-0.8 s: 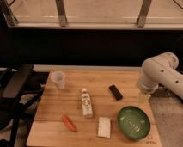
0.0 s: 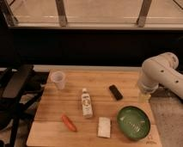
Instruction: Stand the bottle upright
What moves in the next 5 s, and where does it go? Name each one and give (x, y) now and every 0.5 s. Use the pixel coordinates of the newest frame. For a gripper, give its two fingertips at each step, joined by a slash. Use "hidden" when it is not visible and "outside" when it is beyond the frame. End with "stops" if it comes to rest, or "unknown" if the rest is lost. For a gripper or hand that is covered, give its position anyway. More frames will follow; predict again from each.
robot's right gripper: (140, 104)/(136, 87) (140, 104)/(136, 87) (140, 104)/(136, 87) (128, 104)/(123, 87) (120, 103)/(113, 87) (109, 102)/(103, 87) (100, 101)/(94, 87) (95, 101)/(89, 86) (99, 98)/(90, 86) (105, 96)/(92, 86) (100, 95)/(87, 86)

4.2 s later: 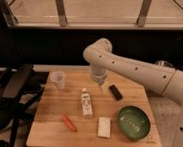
robot's right gripper: (105, 96)/(92, 85) (100, 96)/(88, 85) (99, 96)/(87, 86) (97, 96)/(85, 87) (96, 97)/(84, 87) (94, 97)/(83, 87) (93, 97)/(82, 87) (93, 98)/(81, 87) (95, 95)/(82, 86) (98, 92)/(85, 84) (96, 93)/(84, 85)

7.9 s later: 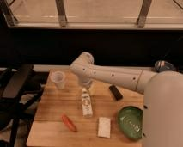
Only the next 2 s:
robot's right gripper: (92, 96)/(80, 88) (91, 96)/(79, 88) (90, 96)/(79, 88) (90, 95)/(77, 89) (92, 95)/(74, 91)

